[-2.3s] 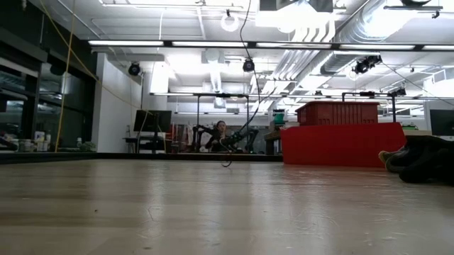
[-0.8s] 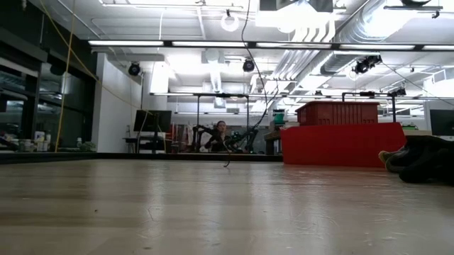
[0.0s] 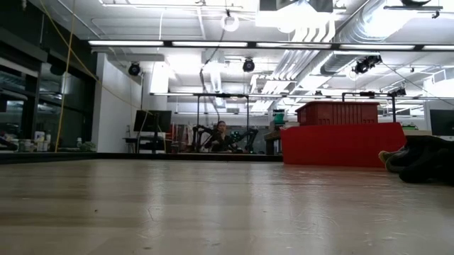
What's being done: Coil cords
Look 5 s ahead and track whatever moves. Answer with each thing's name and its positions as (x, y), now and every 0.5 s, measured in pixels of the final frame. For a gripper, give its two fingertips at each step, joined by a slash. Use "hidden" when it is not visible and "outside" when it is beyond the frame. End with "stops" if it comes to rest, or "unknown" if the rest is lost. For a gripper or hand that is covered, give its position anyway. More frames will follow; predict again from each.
black cord: (209, 65) (234, 69) (220, 66) (226, 69) (227, 64) (223, 62) (228, 64) (223, 66) (226, 72) (226, 72) (217, 67)

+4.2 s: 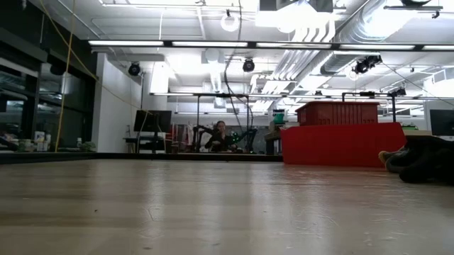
black cord: (232, 74) (222, 70) (213, 65) (208, 63) (211, 65) (212, 65) (192, 69) (224, 62) (212, 53) (227, 53) (238, 50)

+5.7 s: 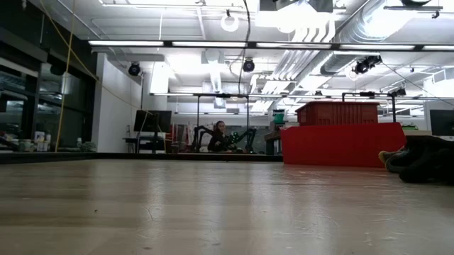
black cord: (243, 54) (228, 56) (238, 51) (230, 53) (227, 54) (231, 56) (223, 56) (225, 48) (203, 32) (209, 30) (218, 35)

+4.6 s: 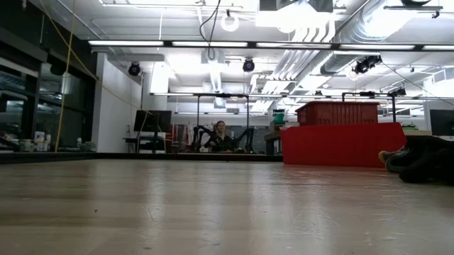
black cord: (210, 30) (220, 35) (229, 40) (213, 35) (206, 36) (203, 38) (224, 45) (226, 43) (223, 41) (222, 37) (221, 32)

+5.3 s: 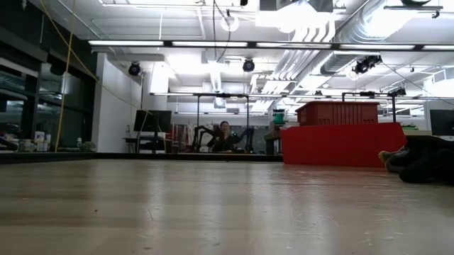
black cord: (220, 30) (208, 19) (185, 29) (197, 19) (181, 33) (198, 36) (216, 40) (222, 45) (225, 41) (229, 34) (231, 31)
robot's right gripper: outside outside (210, 22)/(216, 32) (239, 49)/(242, 55) (231, 39)/(235, 47) outside/(238, 4) (230, 6)/(232, 14) outside/(233, 6) outside outside outside

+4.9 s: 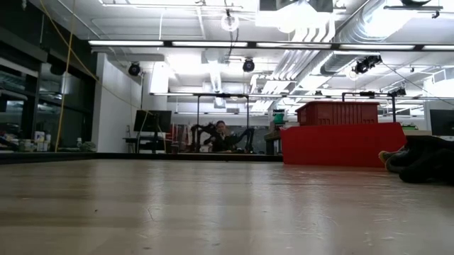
black cord: (231, 31) hidden hidden (207, 45) (174, 37) (176, 41) (212, 51) (183, 44) (190, 46) (200, 50) (196, 47)
robot's right gripper: outside outside outside outside outside outside outside/(232, 1) outside outside/(229, 3) stops

